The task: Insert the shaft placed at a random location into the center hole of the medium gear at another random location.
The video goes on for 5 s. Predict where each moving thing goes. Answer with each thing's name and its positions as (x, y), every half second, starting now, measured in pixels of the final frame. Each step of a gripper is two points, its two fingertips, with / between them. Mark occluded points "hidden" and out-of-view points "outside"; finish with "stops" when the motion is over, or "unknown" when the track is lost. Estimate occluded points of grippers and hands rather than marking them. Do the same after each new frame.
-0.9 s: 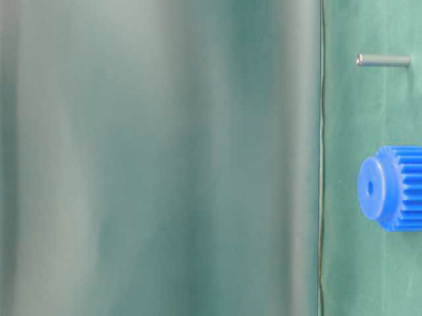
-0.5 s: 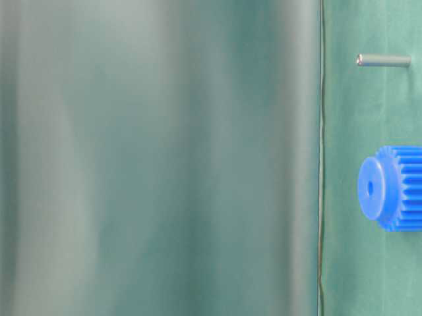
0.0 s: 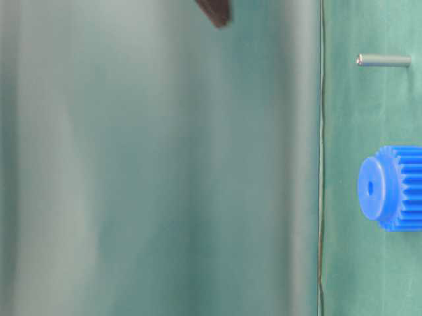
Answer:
silver metal shaft: (384, 61) (384, 61) (384, 61) (383, 60) (380, 60) (339, 61) (314, 66) (314, 94) (318, 136) (321, 178) (341, 185)
black robot gripper: (221, 26)/(226, 22) (293, 49)/(285, 45) (365, 72)/(344, 67) (363, 71)/(353, 69) (359, 71)/(352, 70) (318, 72)/(313, 71) (294, 77)/(289, 76) (293, 105)/(289, 103) (296, 148)/(292, 145) (299, 191)/(295, 187) (319, 200)/(315, 196)

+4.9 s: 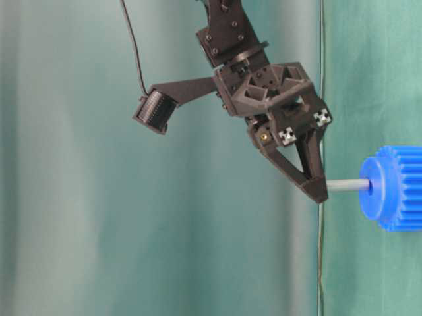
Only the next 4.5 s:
silver metal shaft: (344, 185) (324, 188) (326, 190) (352, 190) (372, 189) (386, 189) stops
black robot gripper: (322, 200)/(317, 196) (303, 203)/(298, 199) (304, 204)/(300, 200) (330, 205)/(325, 201) (350, 204)/(345, 200) (359, 203)/(354, 198) (341, 204)/(337, 199) (323, 206)/(320, 200) (299, 186)/(295, 182) (280, 166)/(276, 163)

